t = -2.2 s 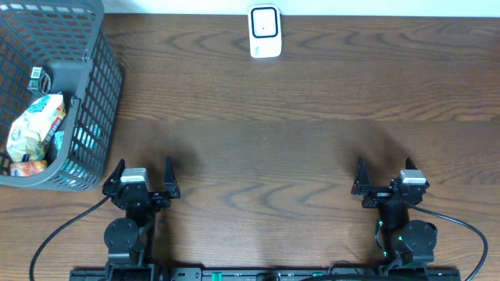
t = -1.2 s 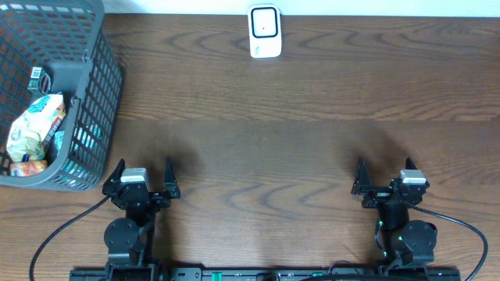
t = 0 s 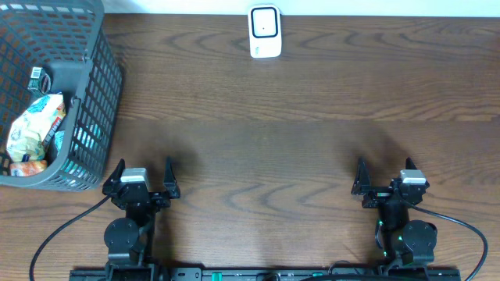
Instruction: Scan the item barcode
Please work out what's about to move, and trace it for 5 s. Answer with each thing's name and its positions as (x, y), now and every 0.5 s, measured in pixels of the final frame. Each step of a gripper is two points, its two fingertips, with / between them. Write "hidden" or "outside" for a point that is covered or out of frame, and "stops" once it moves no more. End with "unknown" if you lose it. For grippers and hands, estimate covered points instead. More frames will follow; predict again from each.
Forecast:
robot's left gripper: (125, 161)/(167, 158) (127, 160)/(169, 159) (127, 145)/(170, 151) (113, 139)/(147, 149) (145, 76)/(184, 89) (124, 69)/(171, 82) (74, 89)/(125, 92) outside/(50, 60) outside/(26, 89) outside/(34, 110) (0, 121)/(45, 128)

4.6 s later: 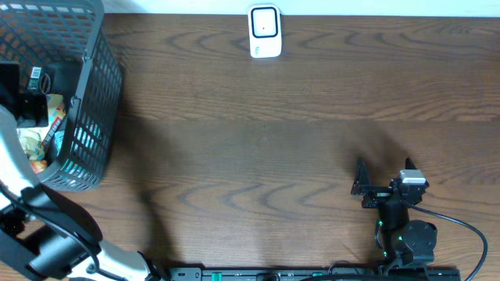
white snack bag: (36, 127) (36, 127) (36, 125) (48, 112) (106, 66) (204, 48) (276, 96) (287, 106) stops
robot's left gripper: outside/(39, 116) (2, 121)/(46, 128) (27, 123)/(60, 128) (36, 106)/(39, 106) outside (220, 37)/(223, 37) (257, 89)/(278, 87) (236, 105)/(275, 101) (239, 141)/(279, 141) (235, 138)/(276, 139) (254, 97)/(278, 96)

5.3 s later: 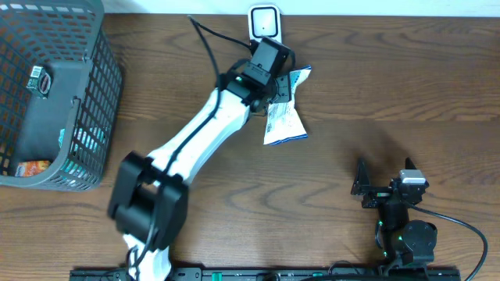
white snack bag: (287, 105) (298, 112) stops
robot's left gripper: (267, 86)/(287, 84) (300, 110)/(318, 111) (234, 82)/(270, 84) (212, 102)/(255, 104) (218, 100)/(260, 103) (222, 98)/(265, 101) (176, 50)/(223, 48) (45, 53)/(87, 30) outside/(4, 77) (6, 144)/(35, 114) (53, 138)/(68, 105)

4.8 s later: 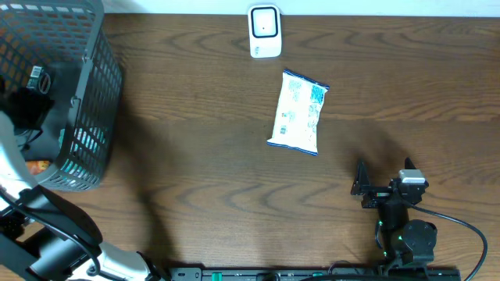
crinkled teal packet: (80, 140) (80, 140) (80, 140) (80, 140) (53, 124) (27, 108) (122, 39) (240, 78) (256, 112) (260, 109) (260, 109)
robot's left gripper: (27, 143)/(47, 109) (54, 147)/(65, 114) (65, 155)/(71, 122) (75, 151)/(79, 131) (77, 142)/(77, 139) outside (133, 32)/(135, 30) (245, 73)/(248, 73) (263, 93)/(283, 96) (236, 77)/(260, 79) (88, 58)/(126, 51)

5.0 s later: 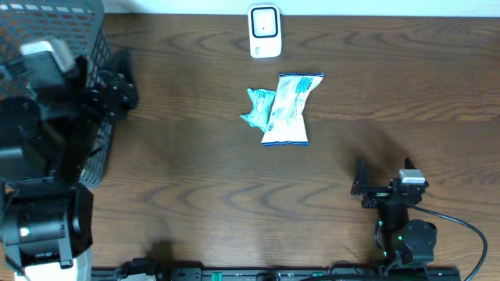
robot's left gripper: (88, 58)/(126, 51) (27, 56)/(74, 35) outside outside/(2, 113) (11, 156)/(40, 123) (43, 165)/(62, 130) (59, 177)/(75, 144) (65, 171)/(74, 153) (47, 137)/(48, 135) (43, 132)/(43, 131) (59, 168)/(75, 142)

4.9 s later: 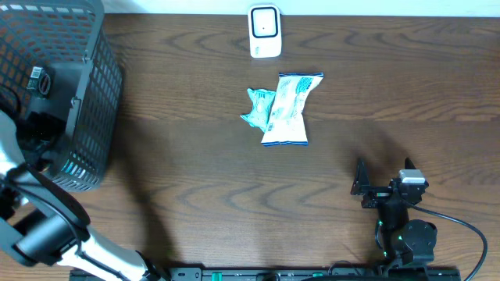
small teal tissue pack: (74, 171) (73, 167) (53, 145) (27, 53) (178, 41) (233, 87) (230, 94) (227, 100) stops
robot's left gripper: (50, 160)/(66, 134) (73, 176)/(86, 156) (50, 145)/(54, 139) (18, 50)/(20, 42) (174, 40)/(181, 37) (227, 81)/(241, 81) (210, 89)/(243, 89) (32, 52)/(73, 29) outside outside/(17, 107) (16, 160)/(34, 129)

